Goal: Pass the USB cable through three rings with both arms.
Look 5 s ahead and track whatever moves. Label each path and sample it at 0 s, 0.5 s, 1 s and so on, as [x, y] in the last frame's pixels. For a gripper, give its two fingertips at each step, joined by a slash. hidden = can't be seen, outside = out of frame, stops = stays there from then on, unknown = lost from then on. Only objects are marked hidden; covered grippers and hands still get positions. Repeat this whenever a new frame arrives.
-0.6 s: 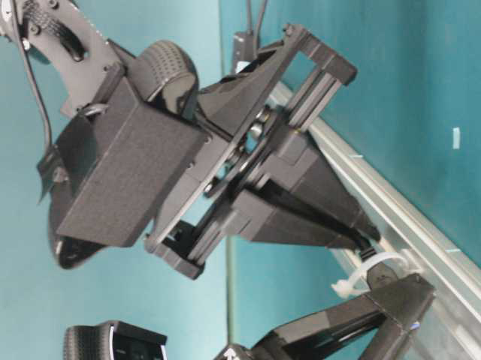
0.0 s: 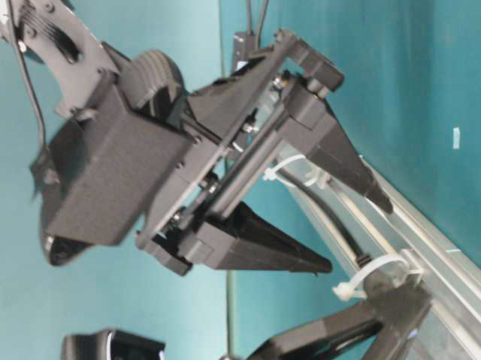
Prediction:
black USB cable: [275, 168] [290, 182] [299, 192] [300, 190] [301, 190] [301, 190] [310, 191] stops
left gripper: [330, 268]/[391, 211] [293, 249]/[349, 200] [262, 226]/[315, 183] [238, 188]/[287, 147] [222, 166]/[268, 128] [217, 169]/[265, 132] [206, 171]/[254, 135] [132, 165]/[179, 131] [40, 143]/[78, 126] outside outside
right gripper: [413, 283]/[431, 296] [434, 327]/[449, 336] [449, 358]/[464, 358] outside outside outside outside outside outside outside outside

